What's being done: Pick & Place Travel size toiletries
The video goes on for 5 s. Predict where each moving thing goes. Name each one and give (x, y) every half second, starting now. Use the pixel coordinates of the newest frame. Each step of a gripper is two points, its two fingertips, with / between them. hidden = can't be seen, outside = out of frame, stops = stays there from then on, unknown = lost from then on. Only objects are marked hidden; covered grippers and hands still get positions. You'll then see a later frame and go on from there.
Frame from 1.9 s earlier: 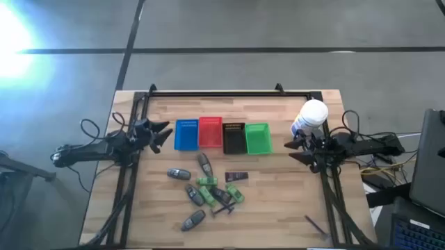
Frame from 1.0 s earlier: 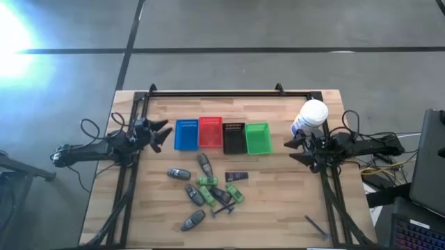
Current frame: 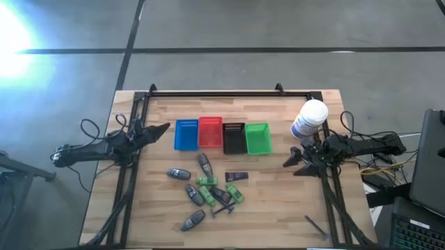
dark disposable razor: (317, 227) (317, 227) (317, 227) (317, 227) (317, 227) (317, 227) (317, 227) (314, 221) (293, 188) (272, 155) (257, 138)
robot's right gripper: (291, 171)/(282, 164) (283, 151)/(278, 154) (296, 192)/(304, 186) (310, 224)/(318, 215) (306, 232)/(317, 222) (311, 227)/(316, 221) (315, 224)/(316, 224) (309, 221)/(309, 221) (275, 186)/(275, 186) (258, 134)/(258, 134) (255, 139)/(256, 139)

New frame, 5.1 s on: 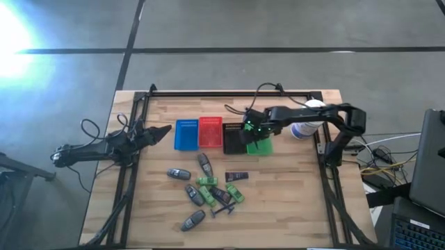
gray roll-on deodorant: (179, 174) (179, 174) (179, 174) (179, 174) (179, 174) (179, 174) (179, 174) hidden hidden hidden (188, 137)
robot's left gripper: (172, 127)/(172, 128) (171, 127)/(172, 128) (169, 123)/(169, 123) (174, 128)/(173, 128) (180, 154)/(180, 163) (180, 172)/(176, 183) (181, 168)/(179, 180) (184, 173)/(182, 184) (181, 160)/(187, 165) (183, 131)/(190, 130) (189, 135)/(199, 134)
robot's right gripper: (253, 139)/(253, 139) (252, 139)/(258, 136) (246, 142)/(253, 137) (243, 146)/(251, 139) (248, 159)/(254, 149) (255, 166)/(261, 154) (255, 164)/(261, 149) (255, 163)/(261, 150) (253, 159)/(260, 147) (251, 151)/(259, 141) (251, 152)/(260, 140)

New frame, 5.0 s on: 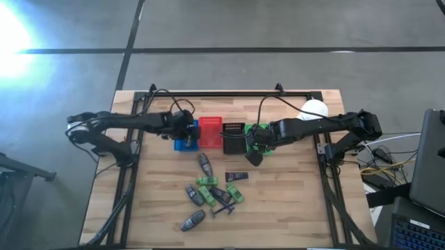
gray roll-on deodorant: (195, 195) (195, 195) (195, 195) (195, 190) (190, 161) (186, 133) hidden hidden hidden hidden hidden
robot's left gripper: (189, 135)/(199, 134) (200, 159)/(196, 173) (202, 193)/(193, 205) (202, 194)/(195, 205) (188, 170)/(193, 177) (182, 130)/(189, 129) (184, 127)/(179, 135) (190, 124)/(183, 128) (190, 132)/(181, 136) (192, 132)/(184, 137) (195, 125)/(186, 133)

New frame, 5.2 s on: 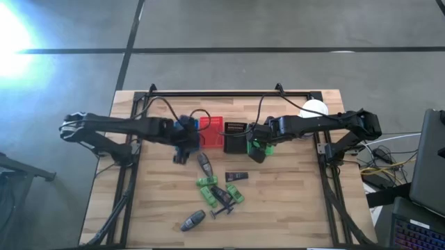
gray roll-on deodorant: (193, 220) hidden hidden hidden hidden hidden hidden (191, 134) stops
robot's left gripper: (198, 138)/(196, 151) (192, 192)/(190, 208) (197, 219)/(195, 239) (197, 209)/(198, 228) (206, 204)/(206, 218) (188, 171)/(194, 177) (190, 131)/(196, 129) (191, 137)/(200, 134) (180, 136)/(192, 135) (205, 159)/(198, 173) (212, 156)/(202, 166)

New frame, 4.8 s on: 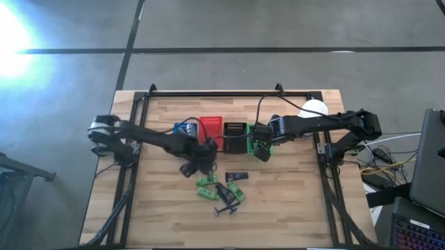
gray roll-on deodorant: (205, 165) (205, 165) hidden hidden hidden hidden (183, 135) stops
dark toiletry tube: (236, 176) (236, 176) (236, 176) (236, 176) (236, 176) (236, 176) (236, 176) hidden hidden (210, 126) (210, 131)
robot's left gripper: (213, 156)/(203, 167) (211, 158)/(202, 166) (208, 149)/(209, 159) (186, 138)/(194, 138) (179, 140)/(191, 140) (185, 136)/(195, 144) (180, 135)/(186, 145) (175, 138)/(179, 149) stops
robot's right gripper: (260, 146)/(267, 132) (261, 145)/(268, 133) (261, 145)/(268, 132) (261, 142)/(268, 130) (256, 155)/(262, 140) (249, 178)/(249, 162) (242, 184)/(242, 171) (239, 182)/(239, 177) (238, 181)/(238, 176) (221, 156)/(224, 154) (206, 133)/(211, 133)

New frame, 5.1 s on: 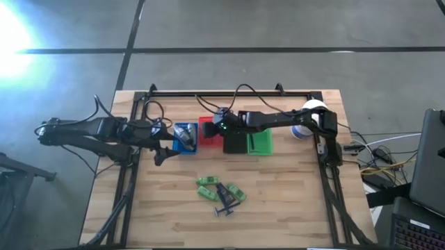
small green bottle: (207, 181) (207, 181) (207, 181) (211, 177) (215, 174) (231, 141) (237, 141) stops
robot's left gripper: (177, 138)/(180, 151) (179, 148)/(178, 163) (201, 168)/(198, 182) (213, 172)/(213, 186) (216, 173)/(217, 179) (234, 133)/(238, 134) (232, 133)/(241, 134) (221, 147)/(221, 160) (197, 154)/(197, 167) (185, 153)/(184, 166) (176, 157)/(175, 171)
robot's right gripper: (207, 130)/(212, 130) (220, 143)/(226, 138) (246, 173)/(252, 162) (262, 171)/(270, 159) (275, 163)/(283, 154) (274, 158)/(283, 148) (273, 159)/(282, 148) (261, 182)/(266, 169) (239, 198)/(245, 184) (238, 195)/(244, 185) (235, 162)/(238, 160)

